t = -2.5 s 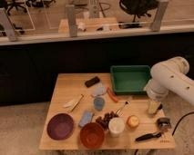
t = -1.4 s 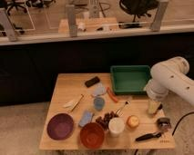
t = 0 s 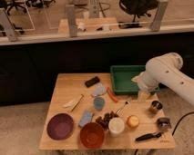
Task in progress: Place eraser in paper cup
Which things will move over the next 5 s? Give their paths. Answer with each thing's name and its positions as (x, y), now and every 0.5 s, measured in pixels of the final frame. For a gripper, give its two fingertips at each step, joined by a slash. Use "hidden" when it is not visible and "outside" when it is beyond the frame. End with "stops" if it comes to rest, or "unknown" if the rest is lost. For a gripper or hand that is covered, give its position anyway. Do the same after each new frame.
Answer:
robot's right gripper: (139, 103)/(132, 81) (125, 90)/(117, 70) (117, 85)/(109, 67) (117, 84)/(109, 67) (106, 82)/(94, 67) (100, 84)/(87, 71) (96, 85)/(82, 73) (95, 85)/(83, 73) (93, 86)/(84, 74) (93, 89)/(84, 77) (91, 89)/(85, 80)

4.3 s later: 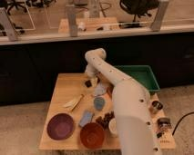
black eraser: (92, 82) (92, 82) (92, 82) (94, 81) (97, 75) (97, 75) (96, 79) (97, 86) (100, 97) (111, 103) (116, 105)
robot's right gripper: (93, 88)/(84, 75) (93, 90)/(84, 78) (90, 87)/(86, 82) (90, 84)/(88, 81) (93, 79)/(91, 75) (93, 78)/(91, 74) (93, 79)/(90, 75) (93, 89)/(90, 84) (99, 100)/(96, 95) (112, 107)/(110, 101) (116, 108)/(114, 101)

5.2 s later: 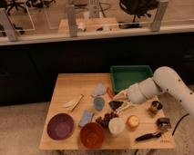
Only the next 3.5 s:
black eraser: (117, 105) (116, 111) (114, 119) (112, 121) (112, 121) (114, 123) (115, 124) (115, 124)
robot's right gripper: (116, 108)/(113, 101) (116, 113)/(114, 107) (115, 120)/(113, 113) (113, 124)/(111, 116) (114, 123)/(112, 116) (116, 123)/(113, 116) (119, 131)/(112, 111) (121, 133)/(114, 111)

